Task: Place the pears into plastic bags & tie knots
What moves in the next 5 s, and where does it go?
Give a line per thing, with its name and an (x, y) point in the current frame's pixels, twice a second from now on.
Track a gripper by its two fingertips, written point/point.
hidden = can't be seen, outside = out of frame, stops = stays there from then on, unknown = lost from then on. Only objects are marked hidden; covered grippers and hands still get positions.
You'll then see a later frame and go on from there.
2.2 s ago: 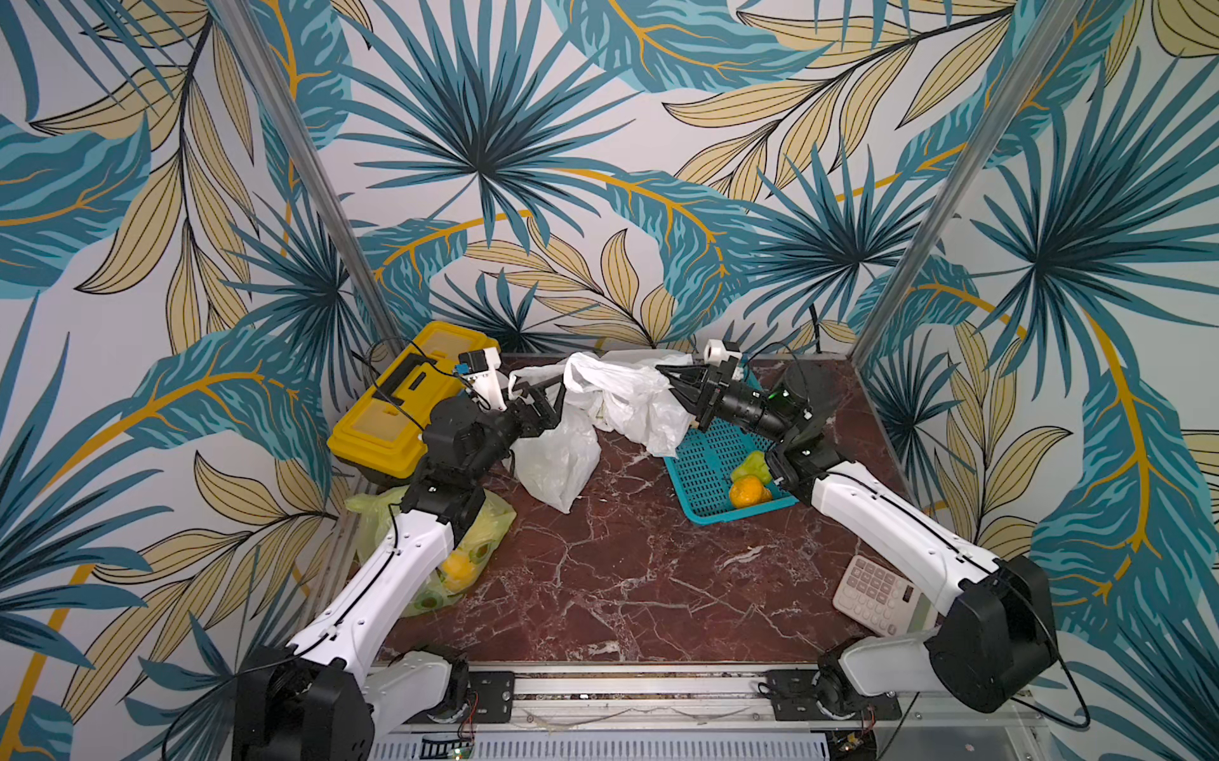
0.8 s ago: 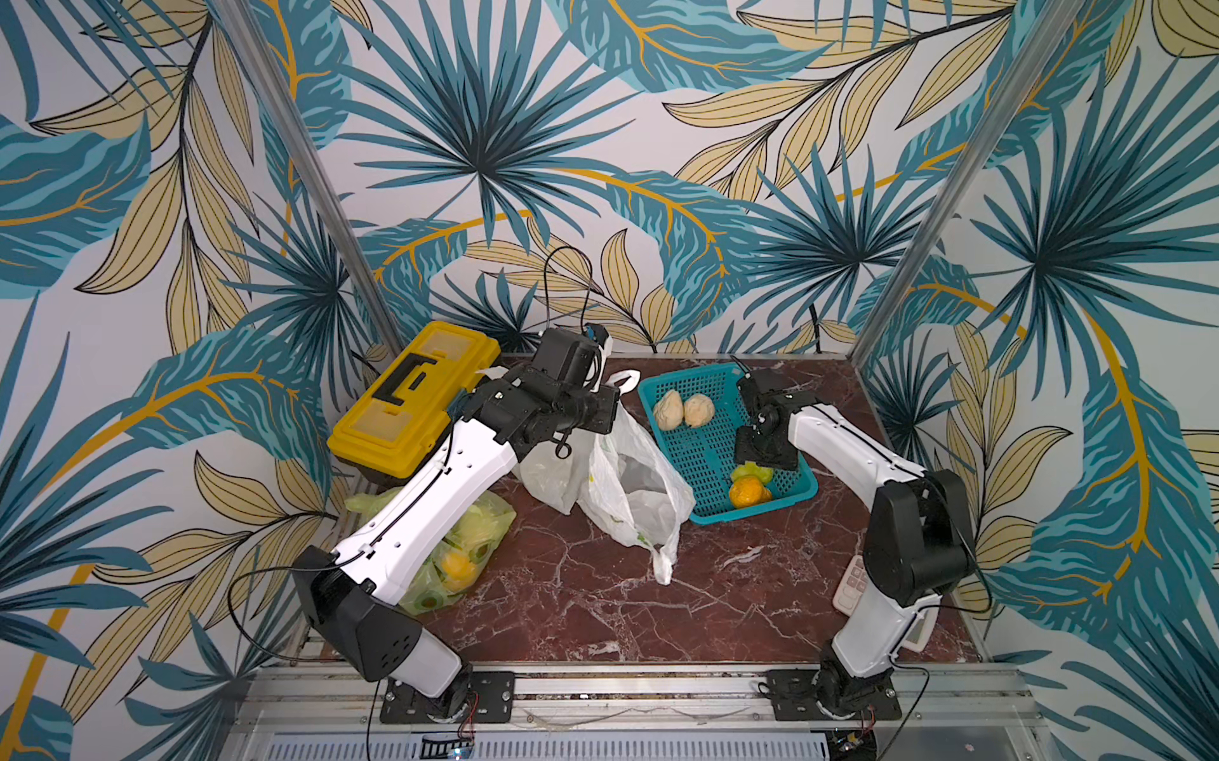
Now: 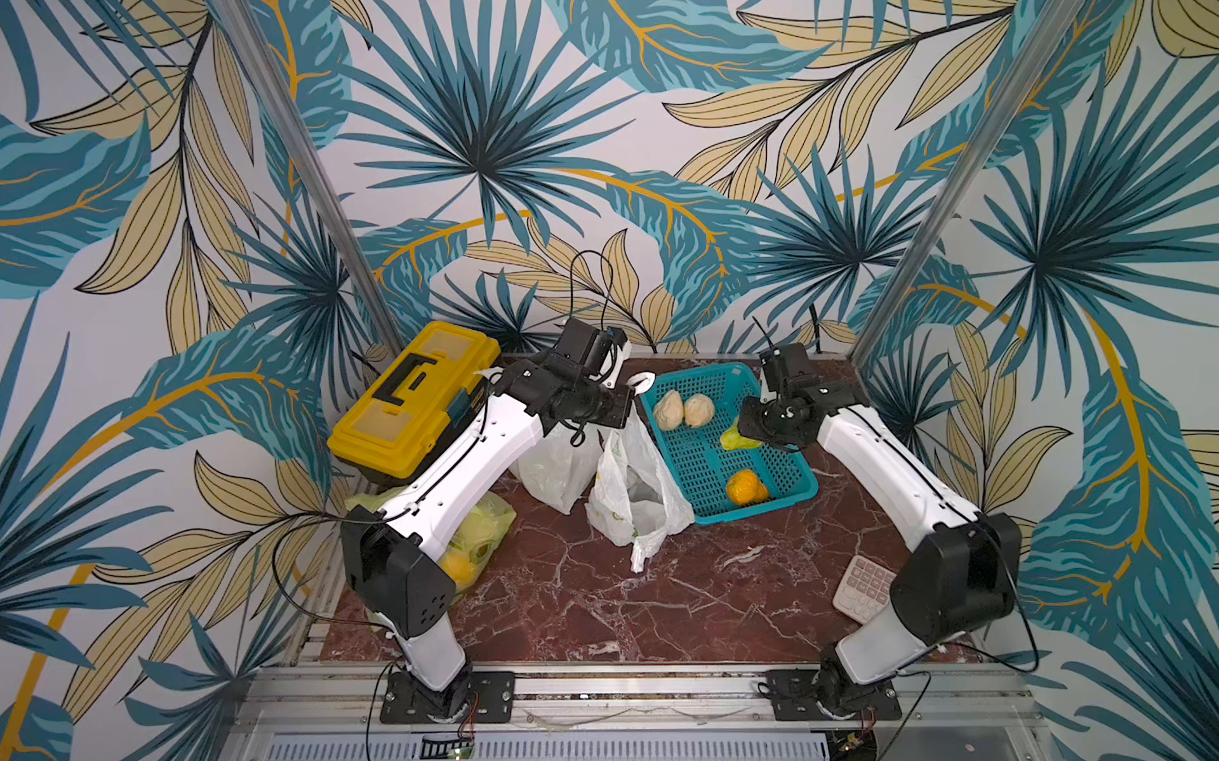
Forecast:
green pear: (741, 436) (652, 445) (651, 449) (639, 467) hidden hidden hidden hidden hidden hidden hidden
round beige pear: (697, 409) (697, 409) hidden hidden (697, 409) (698, 411) (700, 423) (702, 434) (703, 439) (701, 424) (700, 422)
robot's left gripper: (626, 408)/(626, 408) (627, 405)/(628, 405) (620, 427)/(621, 427) (610, 425)/(611, 425) (604, 420)/(605, 420) stops
robot's right gripper: (740, 425)/(757, 429) (652, 435)/(665, 439) (661, 447)/(679, 447) (630, 465)/(649, 465) (707, 404)/(736, 413) (716, 395)/(742, 411) (693, 396)/(711, 410) (713, 384)/(733, 396) (691, 452)/(722, 458) (703, 442)/(714, 444) (696, 415)/(729, 417)

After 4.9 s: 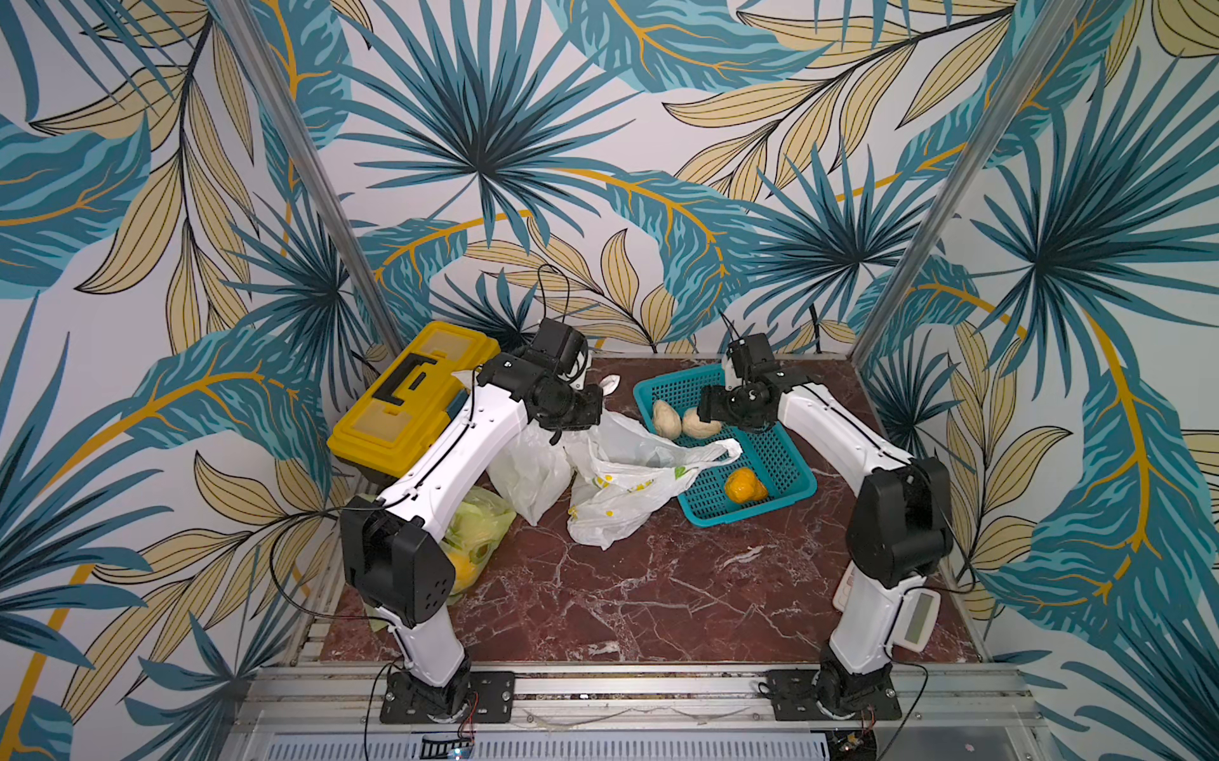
round beige pear: (701, 422) (697, 419) (702, 418) (708, 413) (716, 397) (648, 438) hidden hidden (609, 474) (616, 474) hidden
tapered beige pear: (665, 419) (665, 419) (665, 419) (665, 419) (665, 419) hidden (665, 419) (665, 419) (674, 419) (655, 390) hidden
robot's left gripper: (595, 419)/(596, 419) (596, 427)/(597, 427) (596, 427)/(597, 427) (596, 427)/(597, 427) (598, 423)/(598, 423) (607, 411)/(608, 411) (594, 417)/(595, 417) (551, 434)/(551, 434) (566, 435)/(567, 435) (581, 416)/(582, 416) (582, 414)/(583, 413)
robot's right gripper: (699, 412)/(732, 416) (688, 412)/(716, 413) (692, 416)/(730, 425) (689, 414)/(723, 416) (708, 400)/(733, 405) (619, 428)/(643, 432) (637, 406)/(674, 409) (674, 405)/(706, 415) (661, 420)/(680, 424) (663, 375)/(687, 372) (598, 458)/(631, 450)

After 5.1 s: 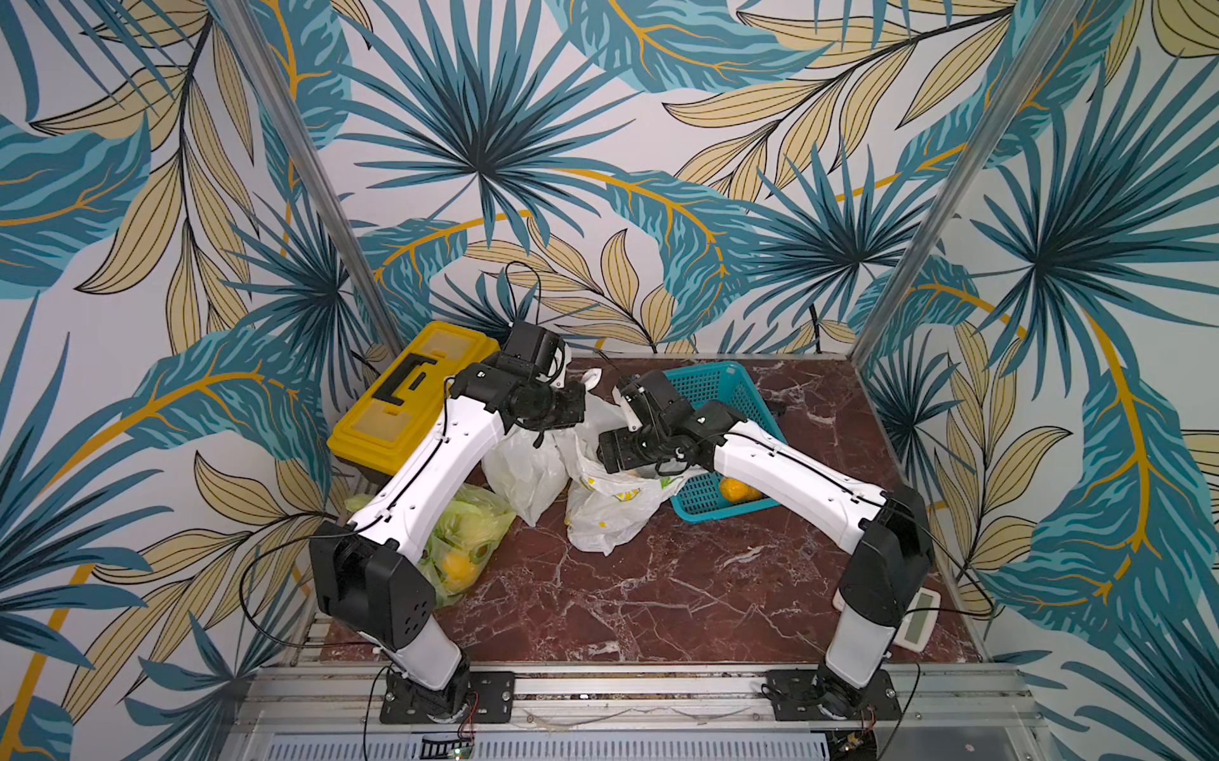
orange pear: (739, 485) (739, 485) (739, 485) hidden (737, 474) (738, 485) (740, 489) (739, 476) (731, 411) (630, 449) hidden
robot's right gripper: (599, 455)/(639, 444) (659, 400)/(698, 392) (738, 473)/(779, 477) (725, 485)/(758, 485) (721, 459)/(754, 458) (733, 447)/(747, 448) (725, 464)/(770, 460) (725, 488)/(748, 484) (712, 398)/(735, 398) (614, 434)/(634, 436) (625, 400)/(661, 402)

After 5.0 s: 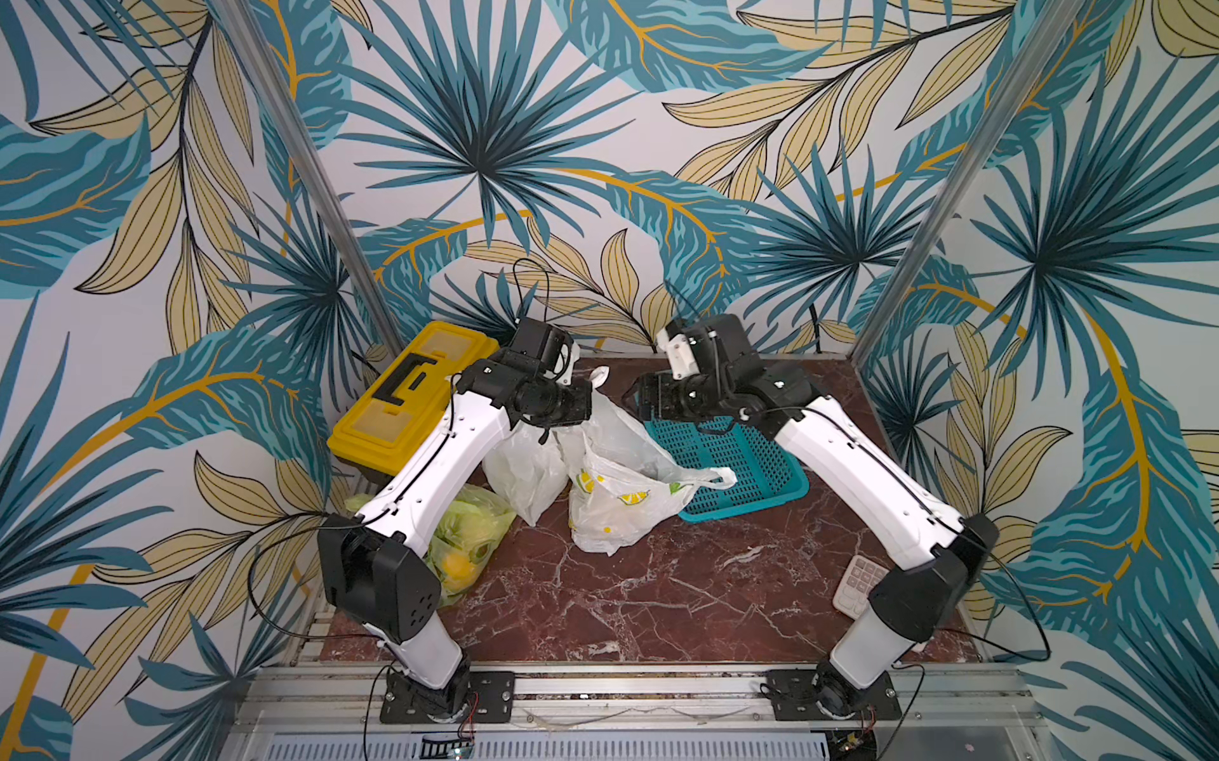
white lemon-print plastic bag: (627, 474) (627, 475) (625, 473) (625, 471) (625, 470) (655, 449) (648, 487) stops
teal plastic basket: (720, 441) (720, 441) (750, 440) (766, 439) stops
robot's left gripper: (589, 411)/(590, 411) (587, 415)/(588, 415) (576, 417)/(577, 417) (581, 400)/(582, 400) (587, 402)/(588, 402) (583, 419)/(584, 419) (602, 448)/(608, 448) (603, 443)/(611, 444) (605, 441)/(612, 442) (599, 438)/(623, 446) (568, 425)/(605, 467)
robot's right gripper: (625, 400)/(661, 402) (726, 442)/(758, 452) (779, 432)/(812, 443) (732, 444)/(769, 453) (708, 463)/(732, 461) (735, 374)/(735, 374) (730, 391)/(744, 392) (686, 402)/(711, 407) (619, 398)/(628, 403) (616, 391)/(617, 392) (615, 390)/(615, 390)

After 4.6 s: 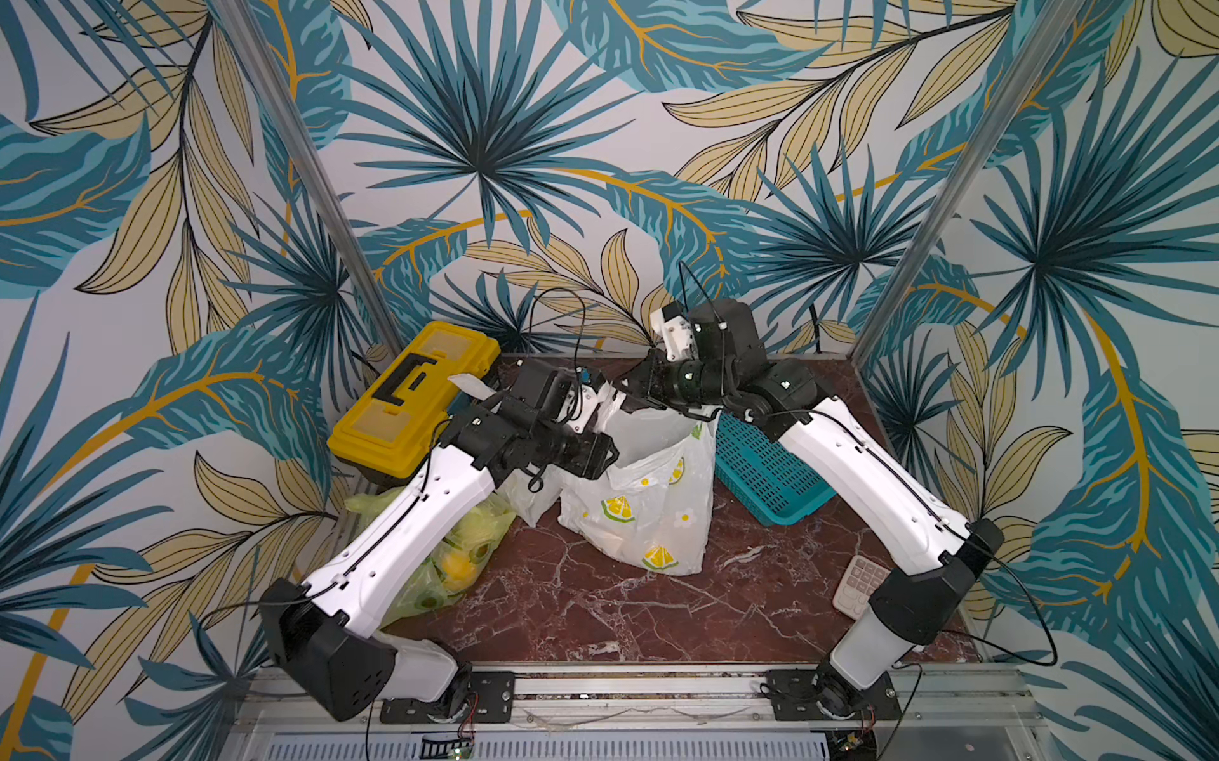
white lemon-print plastic bag: (640, 487) (646, 489) (645, 489) (642, 489) (634, 487) (628, 485) (627, 485) (630, 489) (644, 510) (648, 525) (648, 524)
robot's left gripper: (587, 443)/(618, 458) (580, 419)/(614, 465) (613, 413)/(632, 467) (629, 425)/(636, 456) (623, 430)/(623, 431) (607, 416)/(607, 416) (603, 413)/(604, 413) (599, 419)/(600, 420) (646, 455)/(647, 455) stops
robot's right gripper: (614, 383)/(614, 383) (613, 394)/(613, 394) (606, 401)/(606, 401) (601, 392)/(601, 392) (606, 379)/(612, 383) (708, 417)/(739, 422) (682, 405)/(703, 402) (686, 400)/(686, 400) (696, 439)/(697, 439) (658, 455)/(658, 454) (654, 472)/(654, 471)

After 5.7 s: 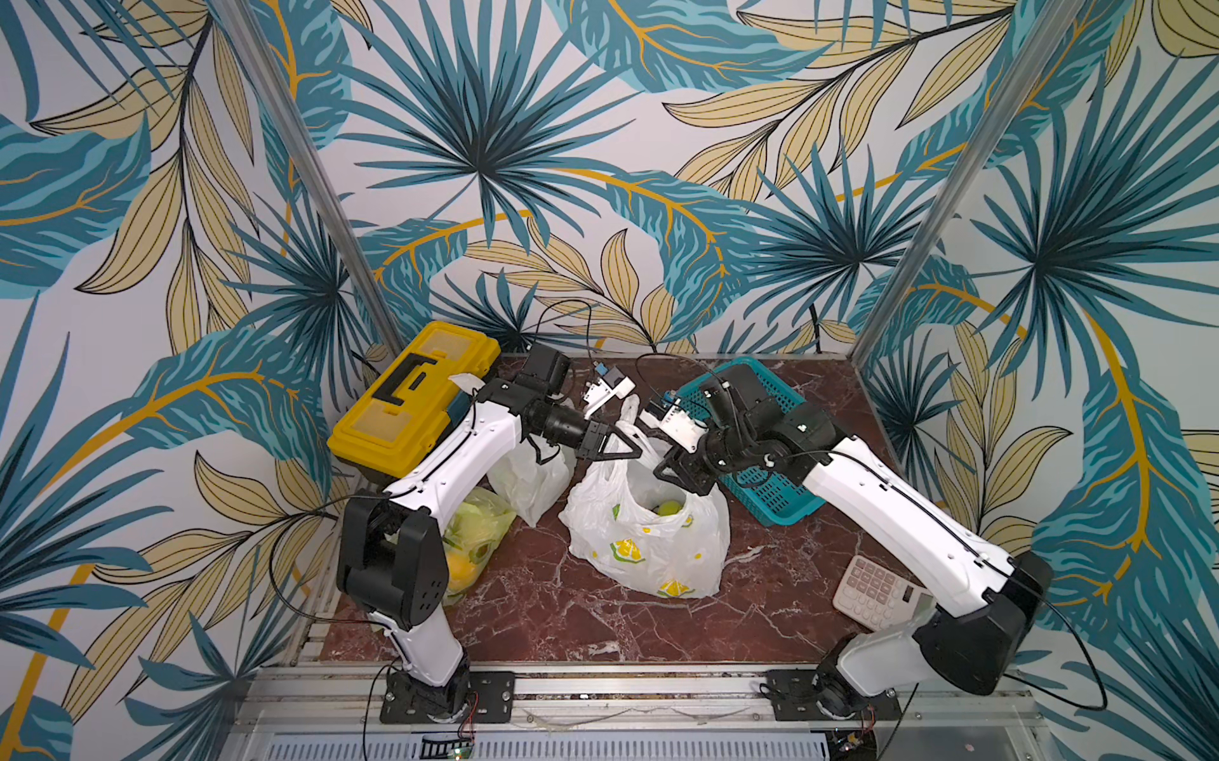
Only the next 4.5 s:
robot's right gripper: (656, 475)/(666, 460) (653, 463)/(654, 462) (641, 467)/(641, 467) (637, 465)/(645, 456) (619, 411)/(637, 416) (617, 400)/(625, 405) (617, 400)/(626, 406) (630, 400)/(638, 407) (643, 400)/(643, 400) (660, 387)/(660, 387)

